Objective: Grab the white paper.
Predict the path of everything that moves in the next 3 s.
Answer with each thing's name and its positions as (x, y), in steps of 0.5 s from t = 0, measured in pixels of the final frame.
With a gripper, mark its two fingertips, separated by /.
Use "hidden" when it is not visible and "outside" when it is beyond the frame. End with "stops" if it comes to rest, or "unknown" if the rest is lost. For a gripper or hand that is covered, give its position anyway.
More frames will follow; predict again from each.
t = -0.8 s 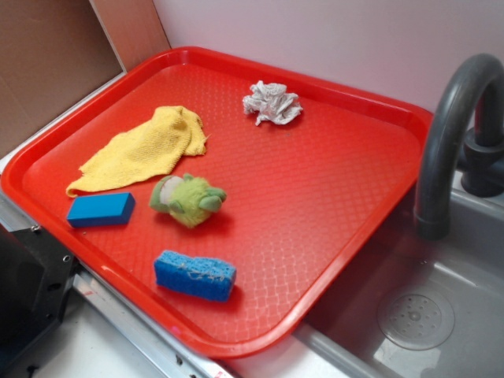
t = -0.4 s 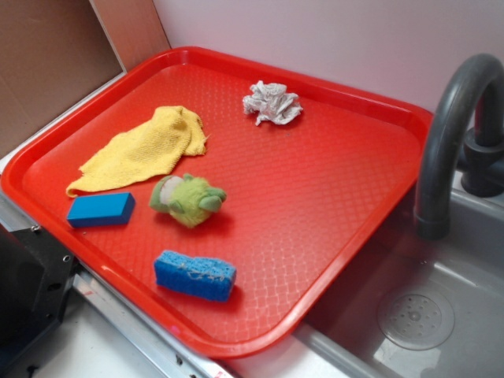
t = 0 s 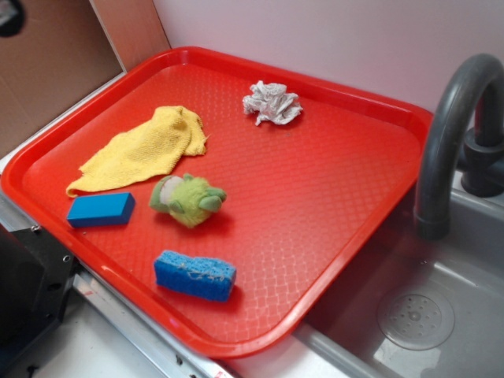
black robot gripper: outside outside outside (211, 75)/(257, 89) (235, 102)/(276, 117) (245, 98)/(284, 112) (254, 92)/(281, 105)

